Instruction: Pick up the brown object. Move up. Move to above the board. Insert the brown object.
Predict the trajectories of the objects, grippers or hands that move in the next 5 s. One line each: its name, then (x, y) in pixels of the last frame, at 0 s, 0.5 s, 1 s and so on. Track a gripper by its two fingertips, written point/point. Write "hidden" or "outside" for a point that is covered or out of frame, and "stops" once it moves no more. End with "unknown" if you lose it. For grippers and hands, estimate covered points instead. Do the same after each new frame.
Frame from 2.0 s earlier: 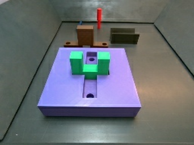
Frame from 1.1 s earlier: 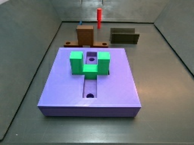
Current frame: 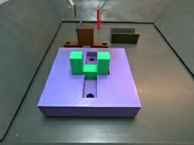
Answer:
brown T-shaped block: (86, 39) (86, 39) (86, 39) (86, 39) (86, 39) (86, 39) (86, 39) (86, 38) (86, 37) (85, 37) (84, 18)
gripper: (98, 18)/(75, 17) (93, 23)/(71, 21) (94, 30)/(73, 29) (98, 33)/(76, 32) (97, 33)/(76, 32) (97, 35)/(76, 33) (90, 36)/(81, 35) (90, 35)/(81, 34) (90, 33)/(81, 32) (89, 34)/(80, 34) (89, 16)/(79, 15)

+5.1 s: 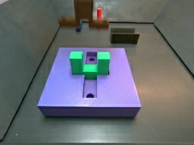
brown T-shaped block: (84, 15) hidden hidden hidden (124, 0) (117, 8) (107, 19) (106, 30) (106, 35) (102, 40) (93, 49)
gripper: (89, 9)/(78, 8) outside outside outside outside outside outside (106, 7)/(99, 2) (106, 16)/(103, 10) (102, 25)/(101, 18) (93, 36)/(94, 29)

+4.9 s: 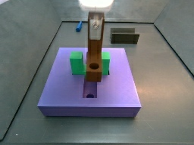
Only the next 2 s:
brown T-shaped block: (95, 48) (88, 56) (87, 62) (89, 65) (90, 70)
gripper: (95, 34)/(95, 26) (87, 42)/(88, 34) (88, 49)/(89, 41) (89, 52)/(90, 44) (91, 57)/(92, 49)

